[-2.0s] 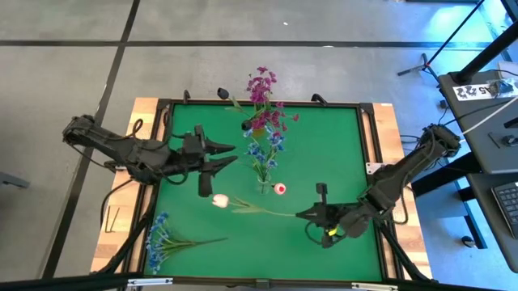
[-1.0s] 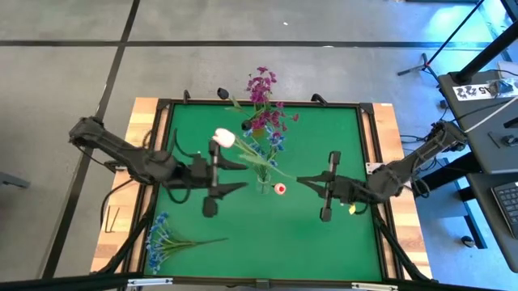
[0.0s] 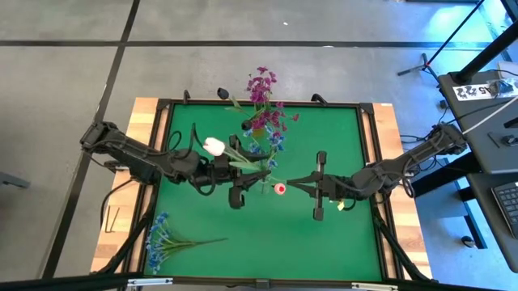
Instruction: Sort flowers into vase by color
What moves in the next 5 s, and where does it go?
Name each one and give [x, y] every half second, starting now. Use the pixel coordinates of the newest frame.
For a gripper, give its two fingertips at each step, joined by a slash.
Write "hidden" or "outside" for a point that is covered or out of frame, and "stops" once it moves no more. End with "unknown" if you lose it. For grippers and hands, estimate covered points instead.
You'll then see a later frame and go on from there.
white-pink tulip: [238, 160] [238, 156] [236, 159] [230, 161] [217, 163] [207, 165] [229, 157] [240, 156] [247, 158] [253, 164] [255, 171]
robot's left gripper: [268, 158]/[269, 172] [264, 158]/[267, 171] [264, 160]/[265, 166] [263, 164]/[263, 164] [243, 166]/[243, 166] [230, 176]/[230, 176] [247, 169]/[247, 169] [250, 166]/[250, 166] [259, 172]/[259, 172] [258, 174]/[260, 179] [250, 174]/[252, 185]
robot's right gripper: [288, 182]/[288, 182] [287, 179]/[287, 179] [287, 180]/[287, 180] [287, 182]/[288, 176] [304, 174]/[308, 158] [311, 172]/[316, 157] [311, 173]/[316, 158] stops

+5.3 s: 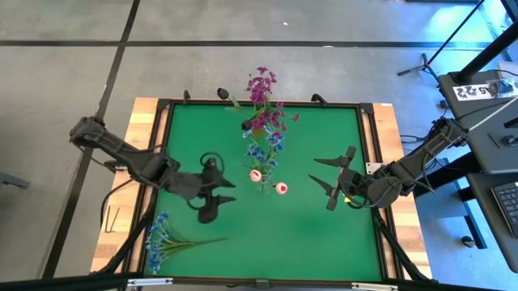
blue flower bunch: [173, 243] [173, 243] [174, 243] [176, 242] [181, 240] [192, 237] [202, 233] [212, 236] [222, 241] [228, 244] [230, 246]
robot's left gripper: [235, 188]/[236, 199] [213, 225]/[213, 236] [190, 238]/[193, 248] [187, 233]/[189, 240] [195, 230]/[195, 230] [199, 221]/[199, 222] [216, 222]/[216, 222] [231, 228]/[231, 228] [236, 230]/[236, 230] stops
robot's right gripper: [308, 175]/[314, 160] [308, 175]/[314, 160] [308, 175]/[314, 160] [308, 175]/[314, 160] [308, 175]/[314, 160] [307, 184]/[310, 169] [295, 219]/[294, 204] [276, 232]/[274, 220] [257, 236]/[255, 227] [251, 224]/[249, 216] [251, 220]/[250, 220]

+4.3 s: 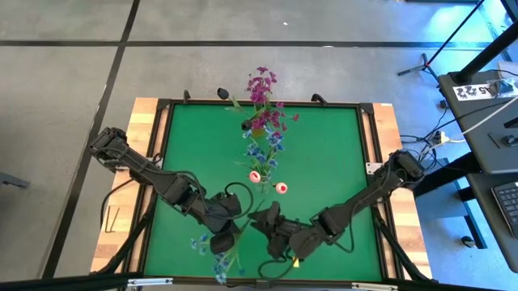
robot's left gripper: [238, 232]/[238, 232] [238, 232]/[238, 232] [238, 236]/[238, 236] [237, 233]/[237, 233] [241, 231]/[241, 231] [241, 229]/[241, 229] [242, 227]/[242, 227] [242, 227]/[242, 227] [242, 227]/[242, 227] [239, 219]/[239, 219] [243, 204]/[243, 212]

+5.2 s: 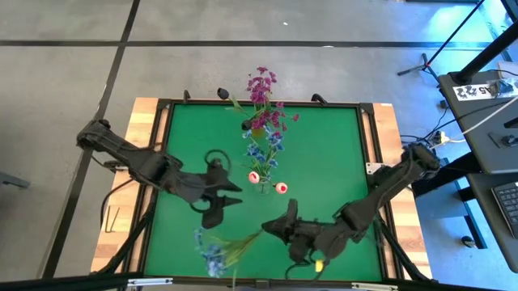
blue flower bunch: [230, 249] [281, 236] [313, 202] [301, 157] [287, 150] [279, 151] [274, 152] [276, 151] [274, 152] [256, 150] [224, 145]
robot's left gripper: [241, 193]/[242, 202] [230, 179]/[231, 189] [237, 181]/[239, 192] [245, 181]/[247, 191] [254, 168]/[257, 179] [272, 162]/[273, 174] [283, 159]/[283, 170] [283, 159]/[283, 162] [281, 162]/[281, 162] [264, 158]/[264, 158] [240, 149]/[240, 149]
robot's right gripper: [262, 226]/[262, 225] [290, 233]/[290, 232] [321, 192]/[321, 191] [304, 168]/[304, 167] [293, 164]/[293, 163] [285, 164]/[285, 163] [282, 164]/[282, 163] [281, 165]/[281, 164] [280, 169]/[280, 162] [293, 170]/[291, 152] [296, 172]/[293, 154]

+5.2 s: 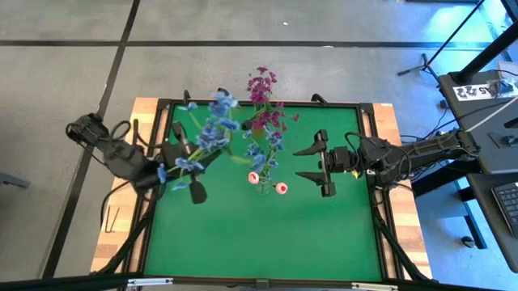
blue flower bunch: [210, 143] [240, 147] [257, 144] [257, 149] [263, 150] [269, 151] [285, 151] [307, 150] [313, 151] [295, 155] [284, 158]
robot's left gripper: [227, 148]/[227, 148] [245, 155]/[245, 155] [260, 154]/[260, 154] [260, 161]/[260, 161] [264, 167]/[264, 167] [263, 165]/[263, 169] [252, 159]/[253, 170] [233, 152]/[236, 164] [227, 153]/[230, 163] [228, 158]/[229, 168] [228, 158]/[229, 168]
robot's right gripper: [295, 172]/[293, 154] [294, 174]/[292, 156] [278, 174]/[277, 156] [263, 176]/[261, 158] [262, 169]/[261, 164] [262, 165]/[262, 164] [280, 156]/[280, 156] [302, 153]/[302, 153] [295, 158]/[295, 158] [280, 166]/[280, 165] [274, 169]/[274, 169]

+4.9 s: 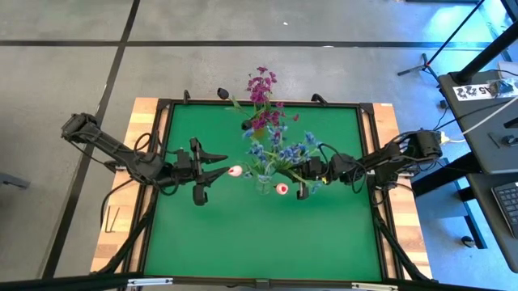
blue flower bunch: [287, 158] [270, 158] [269, 165] [268, 172] stops
robot's left gripper: [228, 158]/[229, 168] [228, 158]/[229, 168] [228, 159]/[229, 168] [228, 159]/[229, 168] [226, 157]/[228, 167] [213, 149]/[213, 149] [211, 151]/[211, 151] [208, 145]/[208, 145] [194, 143]/[194, 143] [198, 151]/[198, 151] [203, 160]/[203, 160]
robot's right gripper: [275, 169]/[275, 169] [267, 171]/[267, 171] [267, 178]/[267, 170] [276, 180]/[276, 168] [291, 179]/[291, 166] [307, 165]/[308, 157] [329, 155]/[329, 154] [336, 155]/[336, 154] [338, 156]/[338, 156] [327, 164]/[327, 164] [327, 166]/[327, 166]

